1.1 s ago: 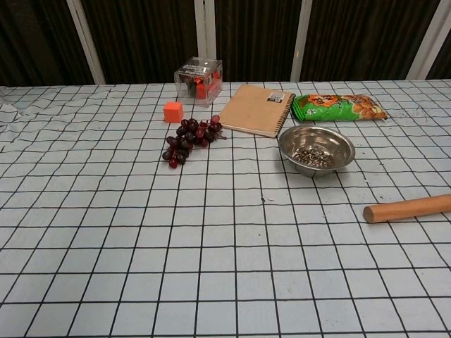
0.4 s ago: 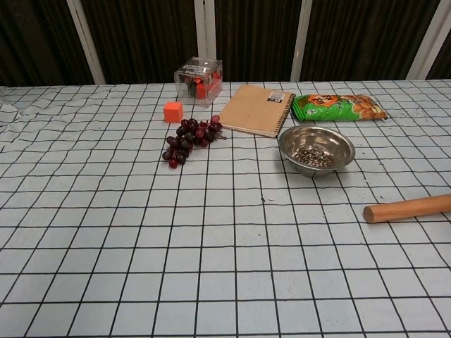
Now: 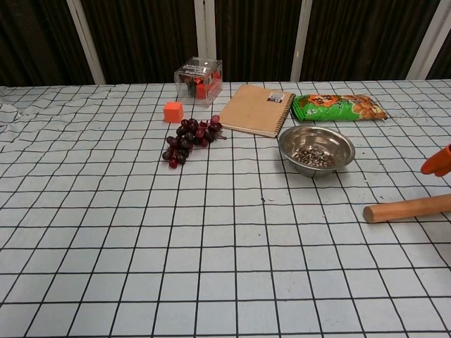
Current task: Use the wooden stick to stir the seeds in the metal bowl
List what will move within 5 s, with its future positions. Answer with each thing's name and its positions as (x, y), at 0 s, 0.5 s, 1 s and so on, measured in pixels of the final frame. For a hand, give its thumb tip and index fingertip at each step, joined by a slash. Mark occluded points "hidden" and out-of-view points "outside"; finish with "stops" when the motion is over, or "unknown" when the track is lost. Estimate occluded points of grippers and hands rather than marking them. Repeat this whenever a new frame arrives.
wooden stick: (431, 206) (431, 206) (431, 206) (431, 206) (429, 211) (427, 210) (424, 176) (405, 97) (367, 52) (342, 55) (330, 68)
five-fingered robot hand: (450, 213)/(422, 171) (422, 223)/(389, 190) (412, 221)/(389, 199) (404, 222)/(386, 203) (397, 225)/(388, 208) (392, 219)/(385, 201) (390, 186)/(383, 167) (376, 82)/(382, 58) (357, 12)/(367, 1) (342, 10)/(352, 8) (331, 26)/(345, 20)

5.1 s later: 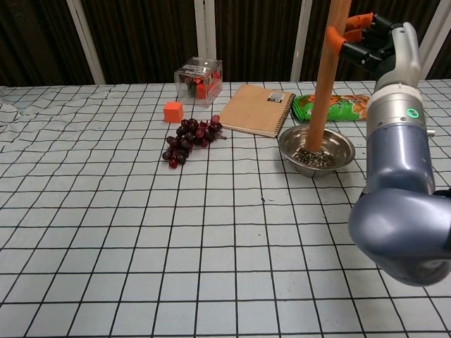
wooden stick: (327, 70) (343, 80) (345, 93) (340, 70) (343, 94) (336, 66) (388, 14) (445, 46) (443, 179) (436, 202) (425, 193)
five-fingered robot hand: (329, 29)/(344, 23) (350, 39)/(364, 36) (354, 54)/(368, 51) (348, 27)/(362, 23) (350, 55)/(364, 52) (345, 22)/(360, 18) outside outside (439, 191)/(430, 173) (418, 217)/(402, 195) (415, 218)/(371, 171)

